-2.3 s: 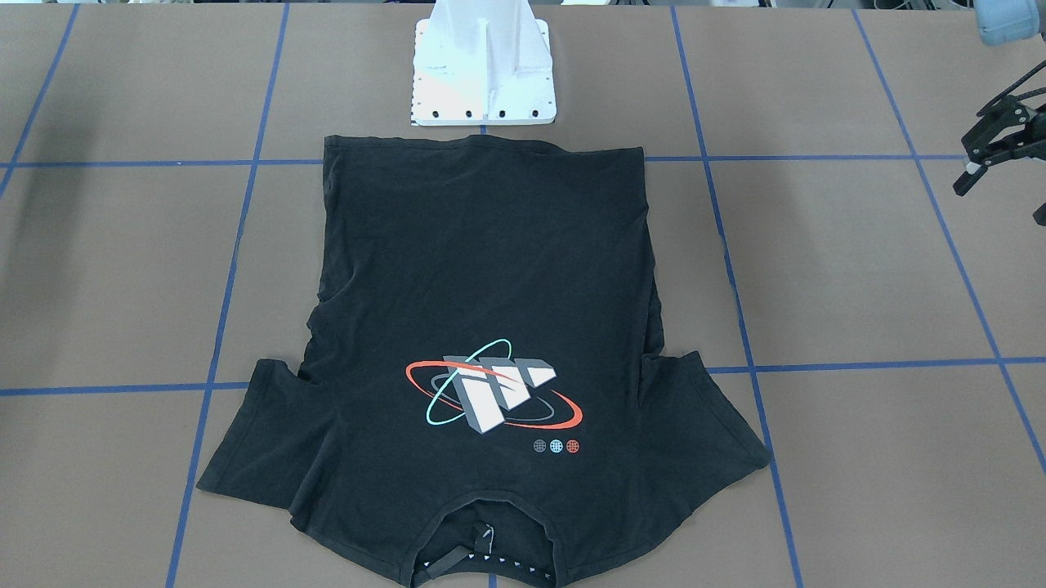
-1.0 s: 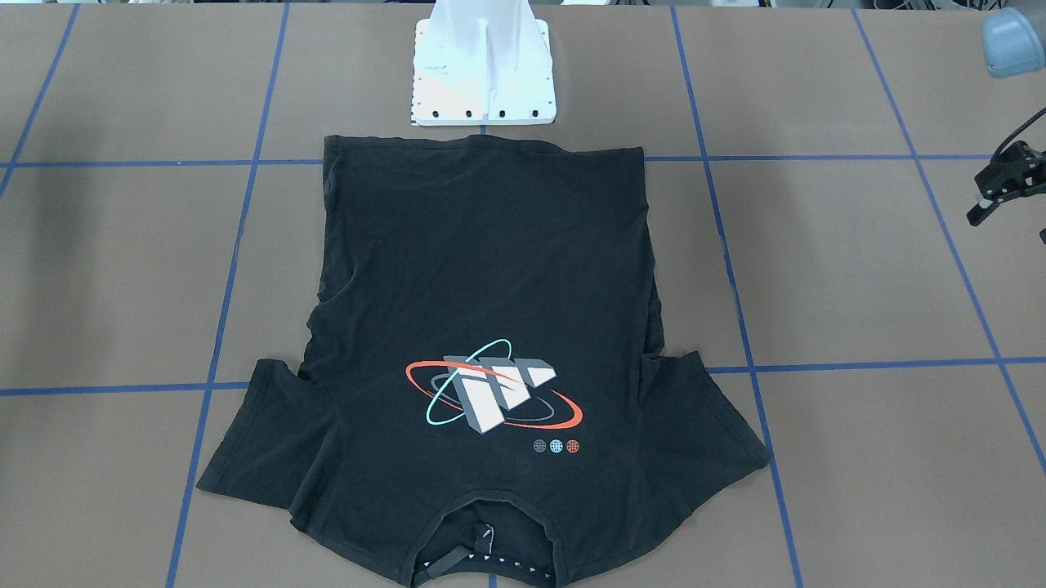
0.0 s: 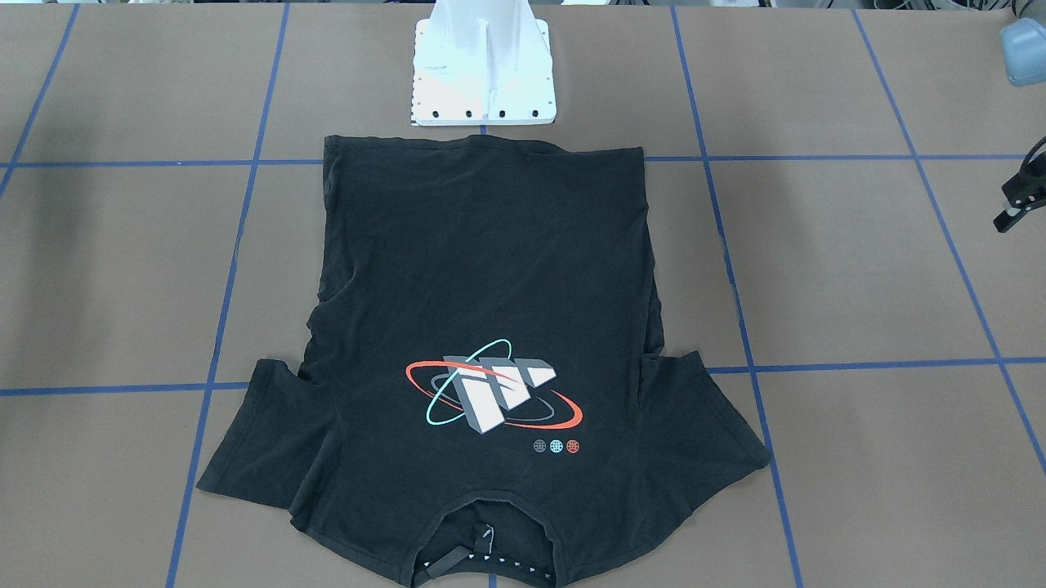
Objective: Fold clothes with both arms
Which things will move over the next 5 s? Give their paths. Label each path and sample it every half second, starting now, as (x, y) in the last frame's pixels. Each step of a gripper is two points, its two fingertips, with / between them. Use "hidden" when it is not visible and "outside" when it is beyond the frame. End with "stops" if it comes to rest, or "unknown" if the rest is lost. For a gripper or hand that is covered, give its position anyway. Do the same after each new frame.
robot's left gripper: outside/(998, 229) outside/(993, 227) outside/(986, 220) stops
robot's right gripper: outside outside (29, 302)/outside (135, 418)/(79, 411) (208, 478)/(155, 463) (225, 499)/(178, 483) (233, 499)/(190, 483) (229, 499)/(192, 484) (214, 494)/(209, 492) (202, 479)/(201, 479) (167, 428)/(167, 428)

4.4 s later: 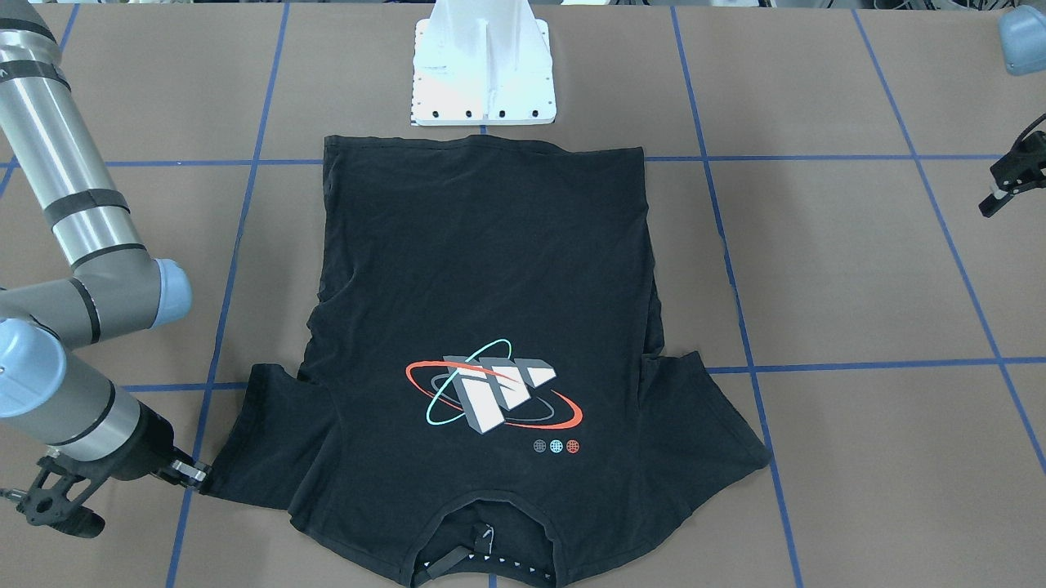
robot's left gripper: outside/(984, 214) outside/(984, 214) outside/(983, 213) outside/(983, 213) outside/(983, 213) outside/(982, 213) outside/(982, 214) (1044, 250)/(978, 229) (996, 317)/(930, 291) (918, 424)/(857, 406) (835, 453)/(781, 438)
robot's right gripper: (207, 489)/(207, 489) (172, 435)/(172, 435) (149, 427)/(149, 427) (168, 436)/(168, 436) (279, 429)/(279, 429) (369, 430)/(369, 430) (397, 434)/(397, 434) (430, 432)/(396, 418) (426, 387)/(372, 366) (365, 327)/(314, 312) (344, 309)/(294, 295)

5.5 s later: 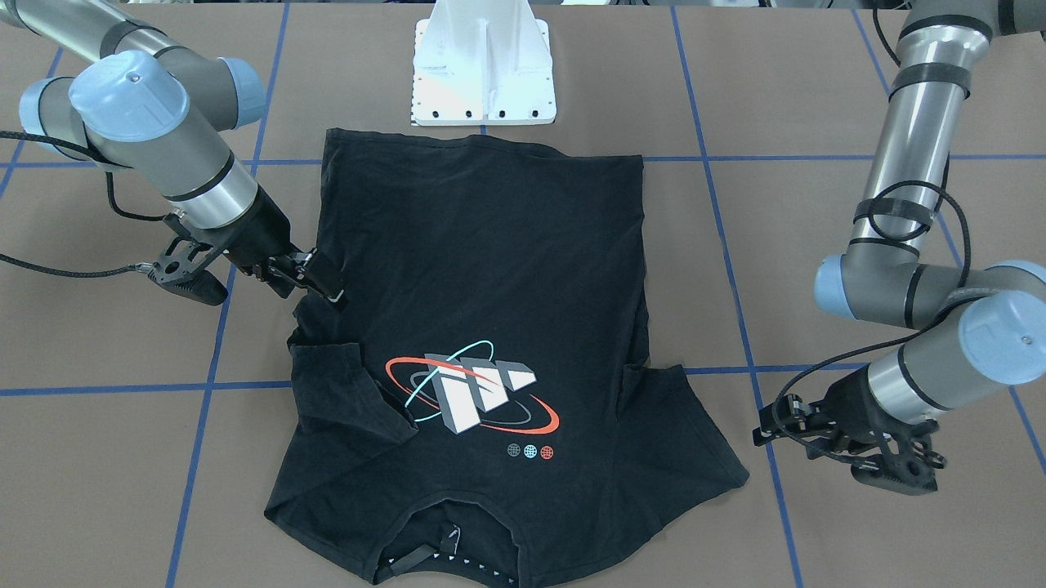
robot's left gripper: (788, 456)/(744, 444) (760, 467)/(720, 458) (750, 474)/(716, 468) (752, 477)/(720, 471) (747, 477)/(723, 473) (738, 475)/(738, 474) (741, 438)/(741, 438) (682, 430)/(682, 430) (580, 426)/(579, 426) (569, 446)/(567, 446) (574, 442)/(544, 445)

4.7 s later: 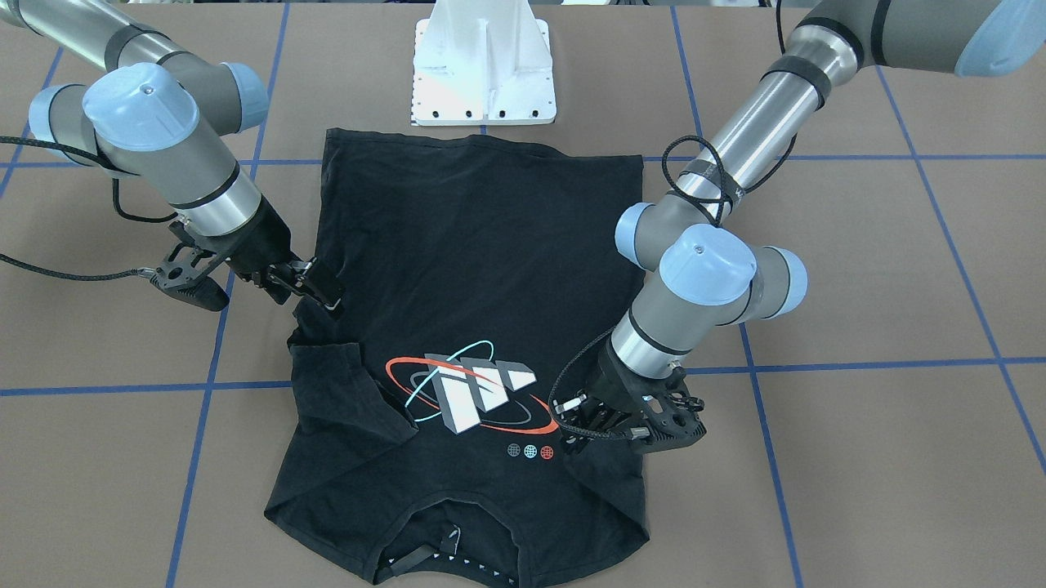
robot's left gripper: (570, 448)/(566, 449) (578, 428)/(533, 430) (624, 352)/(573, 344) (653, 283)/(608, 268) stops
robot's right gripper: (338, 317)/(288, 302) (338, 314)/(289, 299) (325, 271)/(283, 251) (332, 205)/(296, 185) (354, 164)/(318, 144) (355, 145)/(321, 126) (351, 150)/(328, 131) (349, 151)/(327, 132) (340, 151)/(319, 131) (338, 150)/(323, 135) (337, 142)/(336, 141)

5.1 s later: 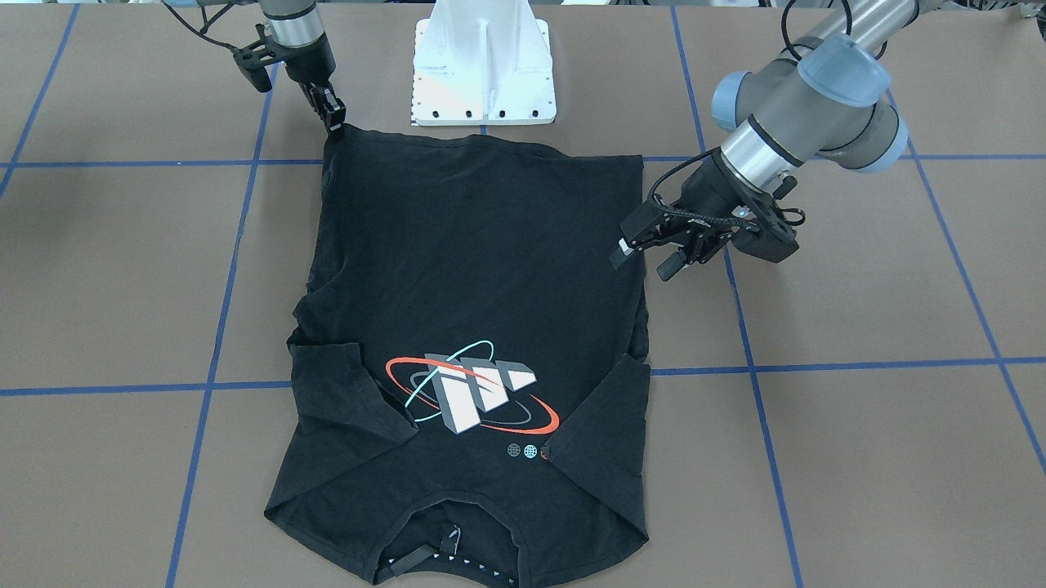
black printed T-shirt: (471, 359) (470, 358) (469, 356) (467, 354) (467, 354) (467, 354) (468, 353) (469, 349) (471, 345) (471, 319) (470, 303)
robot's left gripper: (658, 277)/(615, 266) (661, 260)/(621, 255) (638, 198)/(598, 199) (646, 172)/(605, 175) (638, 159)/(600, 162) (639, 157)/(602, 161) (632, 159)/(606, 163) (621, 161)/(618, 161) (621, 140)/(620, 140) (606, 97)/(605, 97) (596, 70)/(595, 70)
robot's right gripper: (338, 141)/(337, 140) (335, 131)/(334, 130) (326, 125)/(325, 124) (323, 126)/(322, 125) (322, 128)/(321, 127) (323, 127)/(322, 127) (322, 127)/(322, 127) (324, 126)/(323, 126) (325, 121)/(325, 120) (310, 100)/(309, 99) (288, 101)/(288, 100)

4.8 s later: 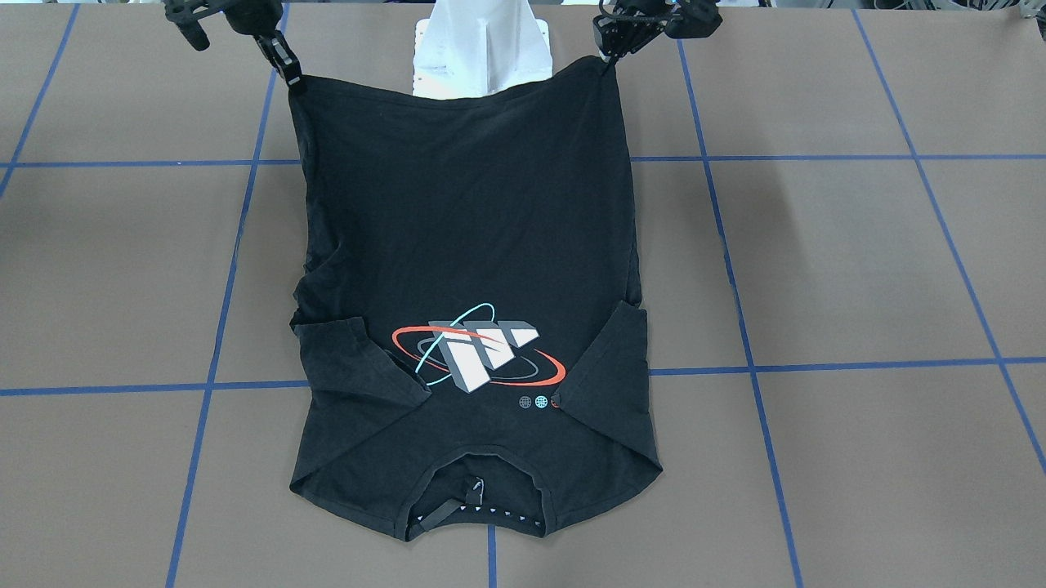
black printed T-shirt: (471, 304) (469, 301) (471, 325) (473, 352) (475, 379) (478, 389) (481, 398) stops
robot's left gripper: (599, 74)/(598, 75) (601, 91)/(600, 91) (625, 178)/(624, 178) (667, 252)/(665, 252) (687, 305)/(685, 305) (684, 374)/(682, 374) (684, 418)/(682, 419) (727, 449)/(705, 456) (746, 454)/(718, 462) (749, 451)/(720, 459) (749, 446)/(719, 454)
robot's right gripper: (299, 95)/(299, 94) (280, 119)/(279, 118) (286, 193)/(285, 192) (247, 258)/(246, 257) (250, 307)/(249, 305) (257, 370)/(256, 368) (268, 419)/(267, 417) (278, 449)/(271, 438) (304, 465)/(276, 418) (302, 364)/(283, 327) (320, 294)/(301, 264)

